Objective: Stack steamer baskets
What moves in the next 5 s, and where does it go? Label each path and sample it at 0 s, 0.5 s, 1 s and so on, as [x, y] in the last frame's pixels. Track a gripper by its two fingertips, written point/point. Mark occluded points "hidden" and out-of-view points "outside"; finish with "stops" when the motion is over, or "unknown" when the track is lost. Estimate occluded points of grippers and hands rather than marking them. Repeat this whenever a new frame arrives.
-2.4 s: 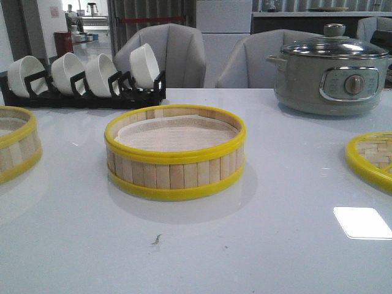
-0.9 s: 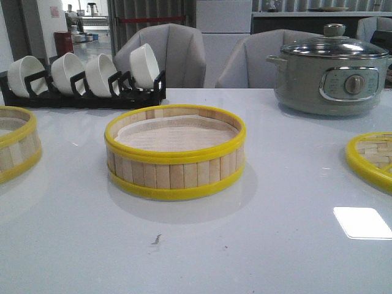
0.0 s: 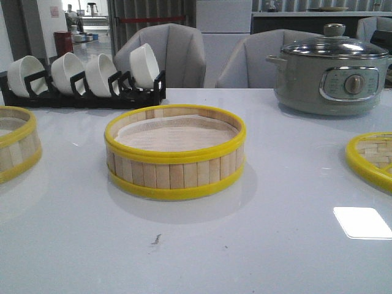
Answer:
robot's left gripper: outside outside outside outside outside outside outside outside outside outside/[8, 100] [13, 135]/[44, 137]

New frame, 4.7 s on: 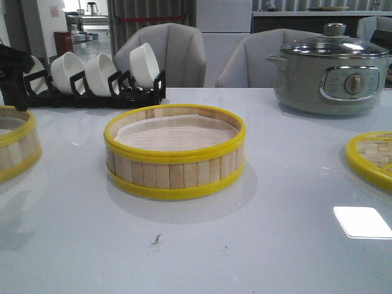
bamboo steamer basket with yellow rims: [17, 143] [17, 143] [17, 143] [42, 115] [72, 80] [122, 80] [185, 105] [179, 105] [176, 110] stops
robot's left gripper: outside/[23, 112] [21, 140]/[51, 142] [25, 145]/[54, 147] [34, 147]/[44, 148] [92, 72]/[100, 72] [225, 66]/[234, 67] [246, 106]/[255, 108] [238, 110]/[247, 114] [235, 120]/[243, 123] stops

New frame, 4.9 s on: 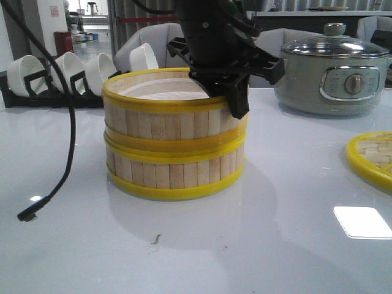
robot's left gripper: [235, 121]/[243, 124] [233, 124]/[241, 128] [230, 116]/[253, 126] [250, 61]/[273, 66] [153, 18]/[159, 20] outside outside stops

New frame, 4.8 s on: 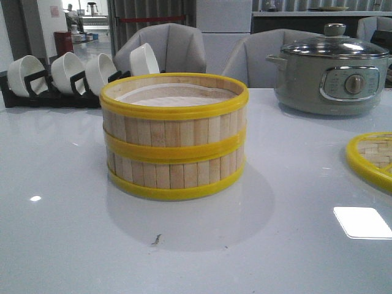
woven steamer lid with yellow rim: [373, 159] [373, 159] [373, 159] [373, 159] [372, 159] [372, 159] [366, 149] [338, 95] [310, 41] [209, 43] [177, 77]
robot's right gripper: outside outside outside outside outside outside outside outside outside outside [202, 19]/[216, 18]

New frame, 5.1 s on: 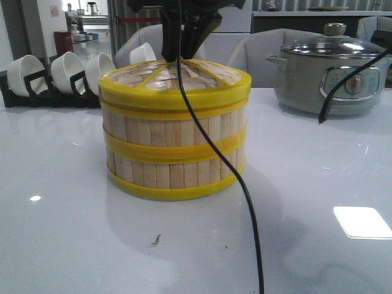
robot's right gripper: [201, 25]/[215, 24] [200, 31]/[213, 30] [192, 9]/[217, 9] outside outside stops

